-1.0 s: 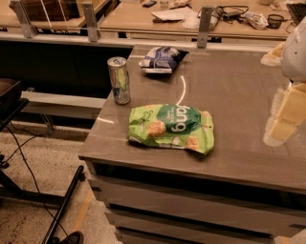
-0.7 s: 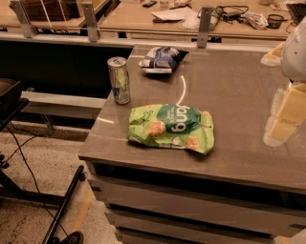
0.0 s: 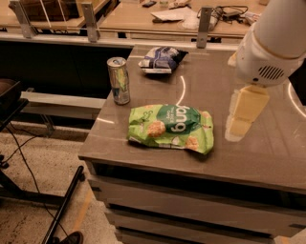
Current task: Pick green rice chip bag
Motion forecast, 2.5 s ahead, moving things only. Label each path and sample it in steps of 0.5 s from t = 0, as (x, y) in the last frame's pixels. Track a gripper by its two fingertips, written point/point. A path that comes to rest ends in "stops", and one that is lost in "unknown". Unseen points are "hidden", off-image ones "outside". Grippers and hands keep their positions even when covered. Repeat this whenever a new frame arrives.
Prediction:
robot gripper: (233, 138)/(230, 63) (206, 139)/(208, 72) (187, 149)/(189, 87) (173, 156)/(176, 102) (161, 155)/(169, 115) (161, 150)/(168, 122)

